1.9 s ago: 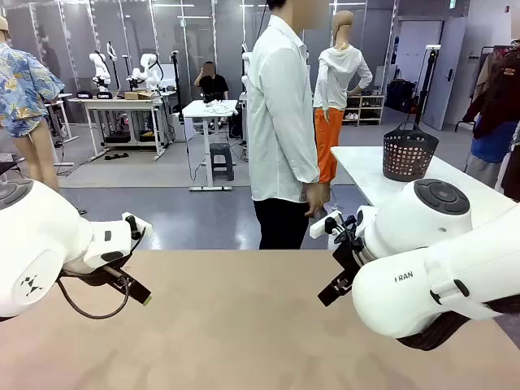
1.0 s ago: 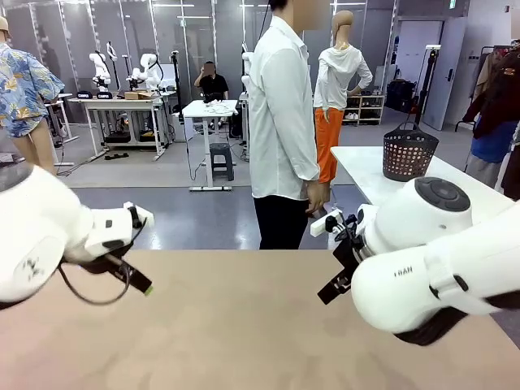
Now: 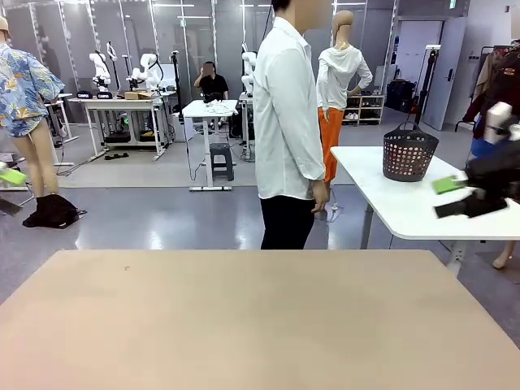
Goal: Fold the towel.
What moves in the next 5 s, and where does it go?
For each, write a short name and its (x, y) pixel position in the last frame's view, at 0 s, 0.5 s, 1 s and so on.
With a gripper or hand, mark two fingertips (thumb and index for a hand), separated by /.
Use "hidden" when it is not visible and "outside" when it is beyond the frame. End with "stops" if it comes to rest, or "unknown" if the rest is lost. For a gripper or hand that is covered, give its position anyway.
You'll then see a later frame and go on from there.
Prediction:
black perforated basket: (409, 154) (409, 154) (409, 154) (409, 154) (389, 152) (351, 163) (326, 189) (349, 214) (373, 239) (379, 245) (379, 245)
pink towel: (407, 160) (407, 160) (407, 160) (407, 160) (390, 157) (353, 168) (326, 196) (349, 219) (372, 242) (375, 253) (382, 231)
hand on the left: (326, 203)/(317, 212) (327, 202)/(319, 211) (336, 192)/(329, 201) (386, 146)/(390, 159) (377, 146)/(384, 160) (331, 162)/(342, 175) (294, 168)/(307, 185) (320, 169)/(322, 186) (345, 170)/(337, 186) (384, 232)/(376, 244) (393, 202)/(380, 223)
hand on the right: outside outside outside outside outside outside (329, 159)/(334, 169) (360, 174)/(358, 187) (391, 190)/(383, 205) (396, 193)/(392, 210) (392, 195)/(393, 210)
robot's left gripper: (13, 185)/(14, 213) outside outside stops
robot's right gripper: (442, 217)/(442, 191) outside outside stops

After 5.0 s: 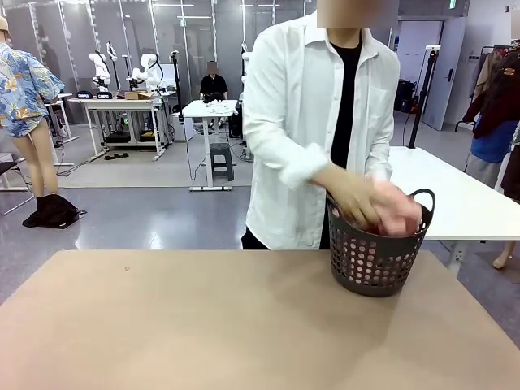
pink towel: (382, 231) (274, 107) (233, 133) (227, 239) (230, 283) (234, 272) (238, 261) (246, 255) (251, 253) (239, 252) (232, 250)
hand on the left: (393, 202)/(380, 223) (241, 55)/(223, 57) (192, 47)/(172, 46) (219, 174)/(215, 190) (236, 237)/(238, 259) (233, 233)/(232, 252) (230, 229)/(227, 246) (238, 196)/(234, 210) (240, 159)/(236, 170) (181, 184)/(182, 195) (144, 193)/(148, 205)
hand on the right: (392, 195)/(393, 210) (403, 194)/(398, 211) (404, 194)/(400, 212) (402, 199)/(416, 207) (379, 193)/(397, 198) (344, 179)/(351, 188) (309, 165)/(305, 177) (282, 155)/(275, 167) (270, 152)/(264, 163) (294, 172)/(287, 184) (313, 182)/(304, 194)

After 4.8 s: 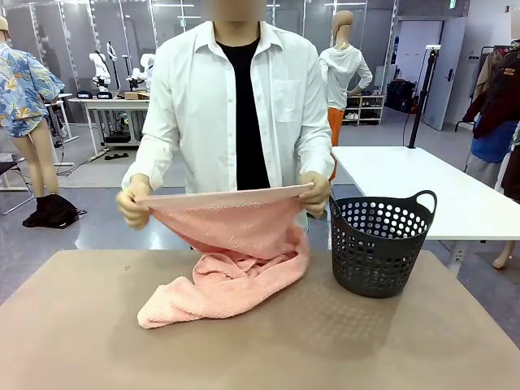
pink towel: (232, 252) (232, 247) (232, 243) (233, 240) (235, 238) (238, 237) (239, 235) (240, 234) stops
hand on the left: (145, 198)/(149, 210) (141, 186)/(145, 198) (137, 175)/(141, 187) (135, 166)/(139, 179) (136, 163)/(139, 176) (138, 160)/(140, 172) (139, 157)/(141, 170) (138, 157)/(140, 169) (136, 154)/(137, 165) (134, 150)/(137, 161) (134, 149)/(141, 161)
hand on the right: (309, 184)/(300, 196) (319, 179)/(311, 191) (329, 174)/(322, 186) (337, 170)/(331, 183) (344, 168)/(338, 181) (349, 166)/(344, 179) (352, 163)/(348, 177) (355, 158)/(351, 172) (355, 155)/(349, 168) (356, 153)/(350, 165) (358, 151)/(351, 162)
robot's left gripper: outside outside outside outside outside (19, 120)/(20, 82) (27, 126)/(29, 90) (45, 115)/(52, 74) (116, 130)/(127, 92) (150, 155)/(162, 121) (164, 173)/(176, 141)
robot's right gripper: outside outside outside outside (507, 85)/(493, 113) (436, 75)/(427, 111) (423, 77)/(415, 112) (410, 76)/(405, 112) (349, 102)/(349, 135) (332, 122)/(335, 153) (327, 141)/(329, 171)

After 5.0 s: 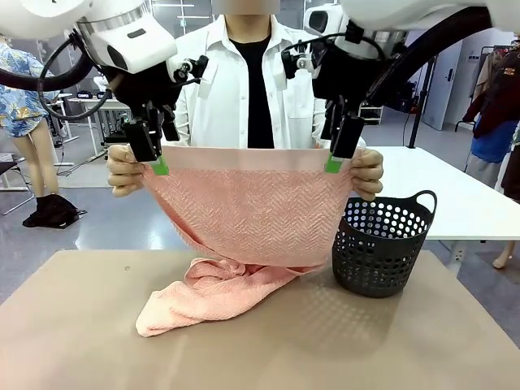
pink towel: (240, 230) (240, 229) (240, 229) (240, 230) (240, 232) (240, 232) (242, 221) (245, 214) (245, 248) (247, 250) (248, 240)
hand on the left: (134, 149)/(141, 161) (133, 146)/(139, 156) (131, 144)/(137, 153) (132, 150)/(137, 159) (142, 172)/(145, 183) (186, 239)/(185, 255) (201, 252)/(199, 268) (199, 228)/(197, 244) (200, 209)/(204, 225) (202, 191)/(210, 205) (195, 170)/(201, 184)
hand on the right: (358, 151)/(351, 162) (358, 150)/(351, 160) (357, 149)/(350, 159) (356, 153)/(348, 164) (347, 174)/(339, 187) (316, 238)/(313, 254) (304, 250)/(302, 266) (300, 227)/(296, 242) (284, 208)/(276, 225) (269, 191)/(259, 204) (271, 172)/(261, 185)
robot's left gripper: (164, 173)/(176, 141) (170, 177)/(173, 169) (173, 177)/(175, 171) stops
robot's right gripper: (327, 141)/(329, 171) (318, 168)/(320, 186) (318, 178)/(319, 186) (319, 182)/(319, 183) stops

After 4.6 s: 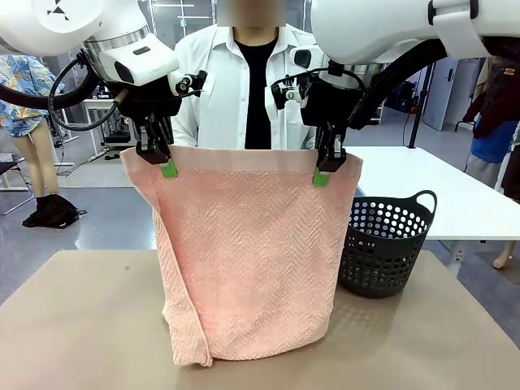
pink towel: (247, 250) (248, 237) (249, 225) (250, 213) (251, 204) (249, 199) (245, 197) (242, 202) (242, 219) (242, 227) (242, 227)
hand on the left: (203, 187)/(211, 200) (193, 166)/(198, 180) (182, 146)/(185, 160) (177, 130)/(178, 144) (193, 134)/(195, 146) (195, 130)/(198, 141) (188, 122)/(192, 131) (175, 111)/(179, 121) (150, 130)/(143, 144) (135, 146)/(128, 160) (135, 144)/(139, 158)
hand on the right: (266, 187)/(255, 199) (272, 168)/(262, 181) (279, 149)/(270, 163) (286, 135)/(277, 149) (292, 139)/(283, 149) (294, 135)/(284, 145) (292, 127)/(282, 136) (295, 116)/(285, 126) (330, 135)/(332, 152) (352, 150)/(357, 166) (351, 146)/(345, 153)

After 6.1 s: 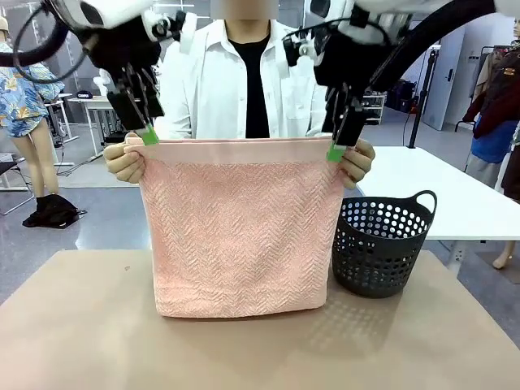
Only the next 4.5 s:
pink towel: (240, 226) (240, 223) (240, 215) (236, 214) (236, 209) (235, 210) (235, 212) (235, 203) (234, 191) (232, 182)
hand on the left: (134, 142)/(140, 155) (126, 139)/(136, 149) (123, 124)/(132, 134) (119, 116)/(130, 124) (118, 115)/(129, 124) (125, 129)/(137, 138) (155, 202)/(169, 215) (177, 264)/(185, 278) (173, 238)/(181, 253) (163, 205)/(171, 219)
hand on the right: (350, 141)/(342, 153) (354, 136)/(345, 145) (353, 125)/(345, 134) (352, 116)/(344, 124) (349, 114)/(342, 122) (342, 128)/(333, 137) (317, 201)/(305, 214) (296, 255)/(289, 272) (299, 234)/(295, 251) (304, 203)/(298, 219)
robot's left gripper: (152, 143)/(160, 114) (149, 133)/(156, 102) (158, 148)/(166, 119) (163, 152)/(167, 135) (161, 152)/(164, 142) (163, 147)/(163, 145) stops
robot's right gripper: (328, 134)/(332, 159) (330, 122)/(335, 148) (318, 126)/(322, 151) (312, 140)/(314, 152) (314, 143)/(315, 151) (313, 146)/(313, 147) stops

